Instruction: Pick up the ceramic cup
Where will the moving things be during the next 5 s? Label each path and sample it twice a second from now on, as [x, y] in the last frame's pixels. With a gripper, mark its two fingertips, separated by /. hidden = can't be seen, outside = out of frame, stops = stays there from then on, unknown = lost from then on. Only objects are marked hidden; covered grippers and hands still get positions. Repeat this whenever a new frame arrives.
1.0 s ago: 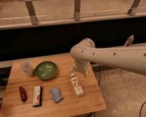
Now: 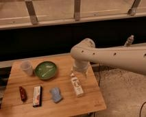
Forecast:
robot's right gripper: [72, 74]/[86, 76] [72, 74]/[86, 76] [65, 69]/[80, 70] [51, 65]/[65, 64] [52, 65]/[66, 64] [59, 69]/[73, 69] [55, 66]/[68, 64] [41, 59]/[54, 56] [39, 58]/[52, 55] [38, 61]/[51, 59] [31, 62]/[44, 59]

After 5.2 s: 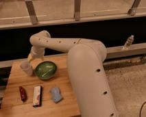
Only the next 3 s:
translucent plastic cup: [27, 68] [27, 68] [27, 68] [28, 68] [28, 68] [29, 62] [29, 56]
robot's right gripper: [30, 62]/[42, 60] [28, 64]/[41, 62] [25, 66]/[37, 63] [28, 68]/[37, 66] [33, 66]/[34, 66] [33, 62]/[34, 62] [40, 54]/[41, 54]

